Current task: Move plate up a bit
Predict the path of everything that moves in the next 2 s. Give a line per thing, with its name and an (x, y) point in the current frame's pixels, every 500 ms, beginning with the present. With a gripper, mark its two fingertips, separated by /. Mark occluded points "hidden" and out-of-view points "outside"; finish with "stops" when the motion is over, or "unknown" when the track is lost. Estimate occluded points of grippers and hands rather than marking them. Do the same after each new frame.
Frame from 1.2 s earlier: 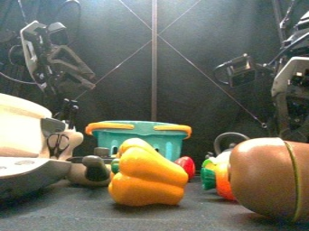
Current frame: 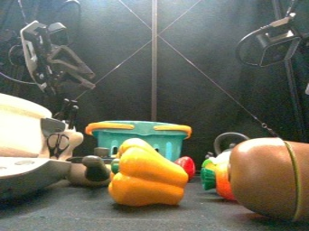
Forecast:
right gripper: outside outside outside (290, 166)/(304, 169) (282, 169)/(298, 172)

